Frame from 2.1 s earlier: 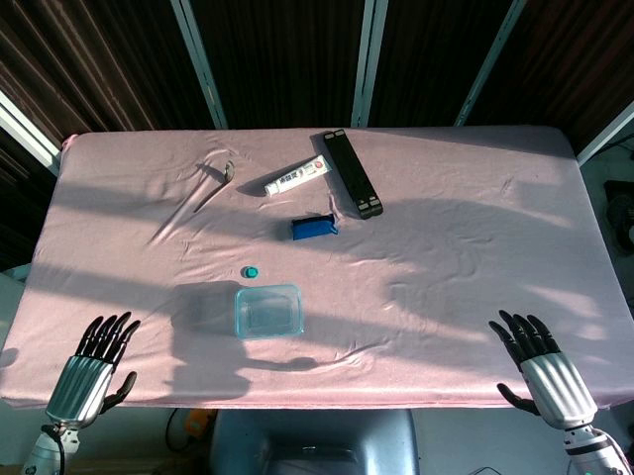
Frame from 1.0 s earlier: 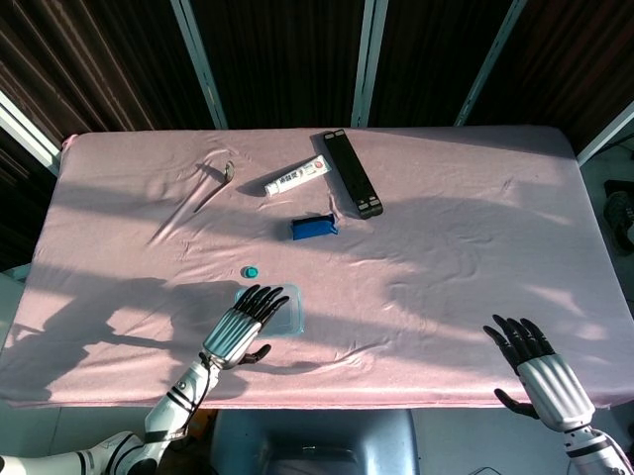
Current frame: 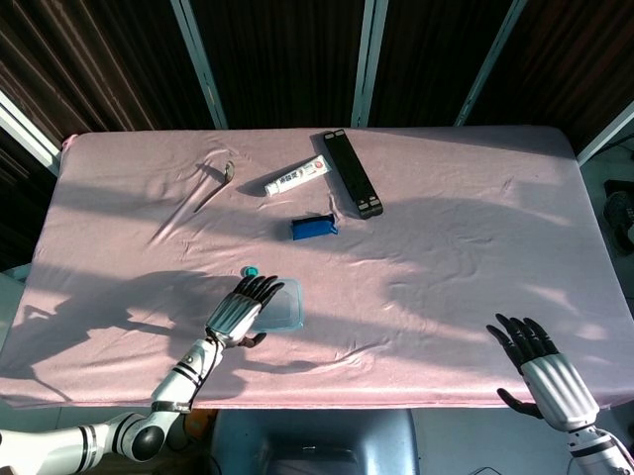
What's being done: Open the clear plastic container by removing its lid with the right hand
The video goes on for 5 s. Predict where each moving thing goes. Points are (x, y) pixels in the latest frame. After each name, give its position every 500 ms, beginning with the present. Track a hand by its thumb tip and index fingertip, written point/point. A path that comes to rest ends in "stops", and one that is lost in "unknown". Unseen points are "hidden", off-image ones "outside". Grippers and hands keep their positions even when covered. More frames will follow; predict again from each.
translucent blue plastic lid: (268, 305) (268, 303) (267, 304) (287, 322) (295, 327) stops
clear plastic container: (269, 306) (269, 304) (268, 305) (287, 323) (295, 328) stops
left robot hand: (266, 333)/(284, 283) (265, 330)/(281, 279) (264, 331)/(280, 280) (282, 348)/(302, 298) (290, 353)/(312, 304) (292, 355)/(314, 305) (290, 355)/(311, 305) (289, 355)/(309, 306) stops
right robot hand: (498, 390)/(487, 326) (498, 390)/(487, 326) (488, 388)/(474, 327) (432, 377)/(406, 327) (378, 370)/(359, 344) (349, 365)/(335, 349) (339, 360)/(326, 346) (333, 358)/(322, 345) (327, 361)/(317, 348) (324, 360)/(316, 349) (321, 358)/(314, 348)

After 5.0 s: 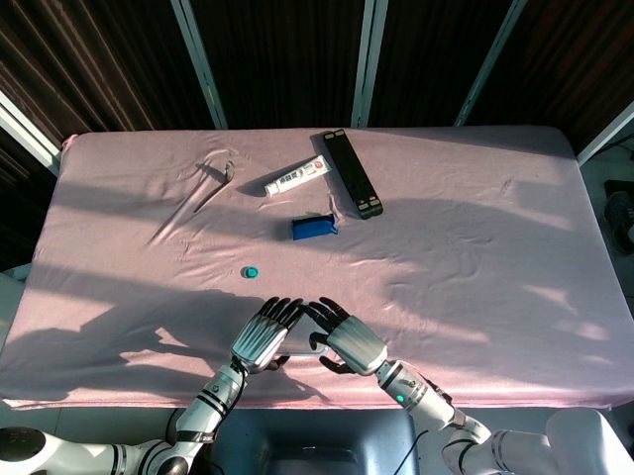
translucent blue plastic lid: (293, 329) (293, 328) (292, 327) (289, 323) (286, 321) (285, 321) (284, 319) (281, 318) (281, 319) (280, 319) (279, 313)
clear plastic container: (293, 330) (293, 329) (292, 328) (289, 324) (286, 322) (285, 322) (284, 320) (281, 319) (281, 320) (279, 321) (273, 321)
left robot hand: (288, 355)/(306, 308) (287, 354)/(305, 307) (287, 354)/(306, 306) (284, 352)/(303, 305) (283, 351)/(305, 308) (282, 351)/(304, 308) (283, 349)/(302, 306) (279, 348)/(298, 304) (279, 350)/(298, 306) (281, 351)/(298, 307) (275, 346)/(288, 298)
right robot hand: (321, 358)/(314, 348) (322, 355)/(316, 345) (320, 352)/(315, 342) (316, 347)/(310, 335) (313, 341)/(306, 331) (314, 338)/(310, 332) (315, 334)/(311, 327) (309, 332)/(304, 324) (304, 331)/(300, 325) (305, 331)/(305, 326) (308, 326)/(310, 322)

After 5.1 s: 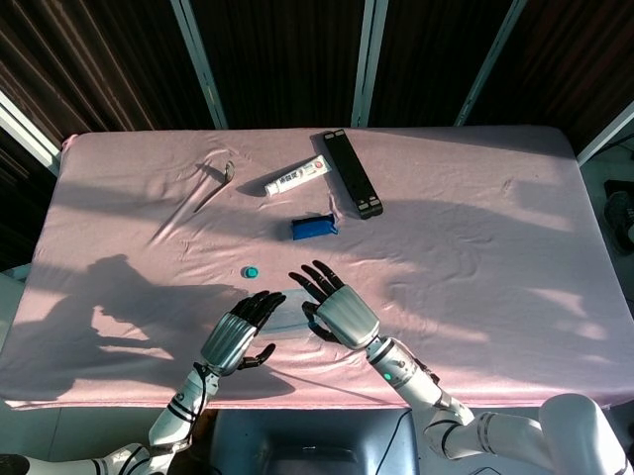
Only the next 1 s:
translucent blue plastic lid: (279, 312) (289, 297) (339, 283)
clear plastic container: (271, 321) (261, 321) (256, 324)
left robot hand: (273, 344)/(285, 296) (252, 340)/(262, 292) (236, 341)/(246, 293)
right robot hand: (309, 325)/(311, 321) (320, 311)/(322, 307) (365, 299)/(366, 295)

